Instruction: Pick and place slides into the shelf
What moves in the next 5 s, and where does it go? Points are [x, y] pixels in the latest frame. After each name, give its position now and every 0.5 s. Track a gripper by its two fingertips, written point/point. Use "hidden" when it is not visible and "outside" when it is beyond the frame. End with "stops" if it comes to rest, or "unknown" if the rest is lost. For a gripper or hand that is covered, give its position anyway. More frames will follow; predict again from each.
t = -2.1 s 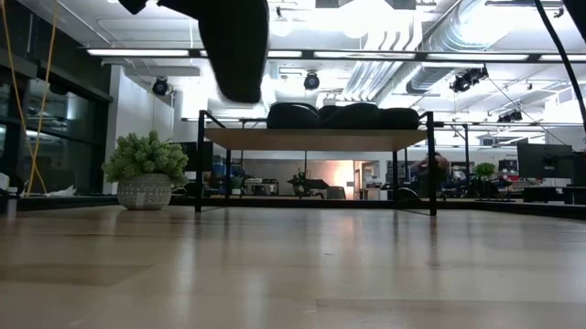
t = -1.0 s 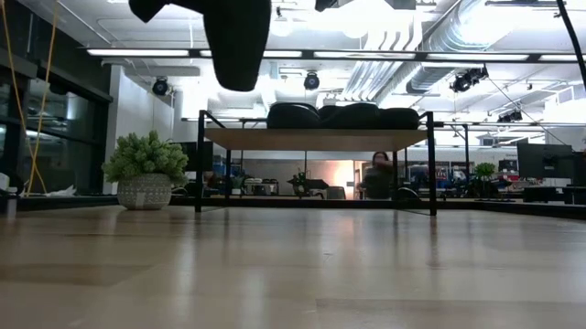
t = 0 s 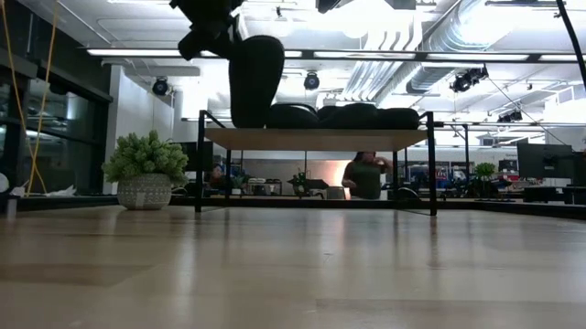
black slide sandal: [255, 80] [250, 92] [245, 100] [238, 107] [238, 111] [237, 112] stops
robot's left gripper: [246, 60]/[245, 63] [242, 80]/[240, 83] [235, 95]/[234, 97] [225, 103]/[221, 107] [229, 101]/[222, 109] [232, 100]/[226, 107] [232, 101]/[224, 108] [236, 92]/[227, 97] outside outside outside
robot's right gripper: [322, 15]/[329, 10] [322, 15]/[329, 10] [322, 14]/[328, 10] [322, 15]/[328, 10] [322, 14]/[328, 10] [321, 16]/[328, 12] [321, 17]/[328, 12] [321, 19]/[328, 14] [309, 12]/[314, 8] [308, 10]/[314, 7] outside

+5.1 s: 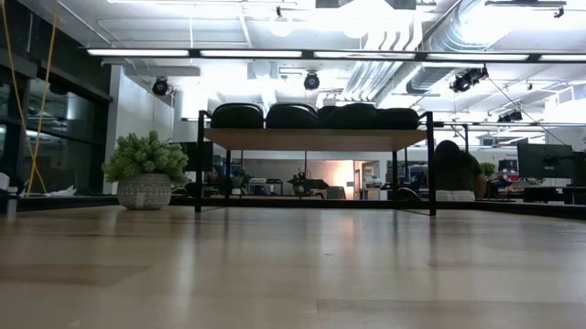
robot's left gripper: outside outside outside outside [189, 10]/outside [176, 19]/outside [178, 40]/[159, 20] [177, 56]/[157, 37] [172, 74]/[154, 57] [161, 83]/[144, 68] [155, 77]/[134, 60]
robot's right gripper: outside outside outside outside outside outside outside/[472, 12] [487, 2]/[469, 21] [485, 5]/[467, 24] [481, 10]/[465, 27] [477, 19]/[462, 36]

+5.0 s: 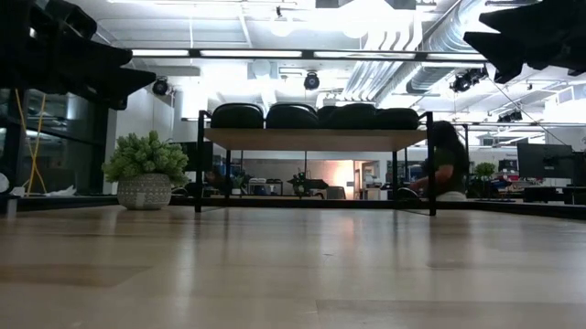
robot's left gripper: [155, 77]/[134, 60] [155, 61]/[135, 43] [156, 69]/[138, 53] [156, 70]/[138, 55] [157, 71]/[139, 56] [159, 76]/[144, 63] [160, 86]/[149, 74] stops
robot's right gripper: [477, 19]/[462, 36] [470, 46]/[458, 59] [480, 60]/[462, 70] [513, 53]/[481, 61] [502, 56]/[475, 64] stops

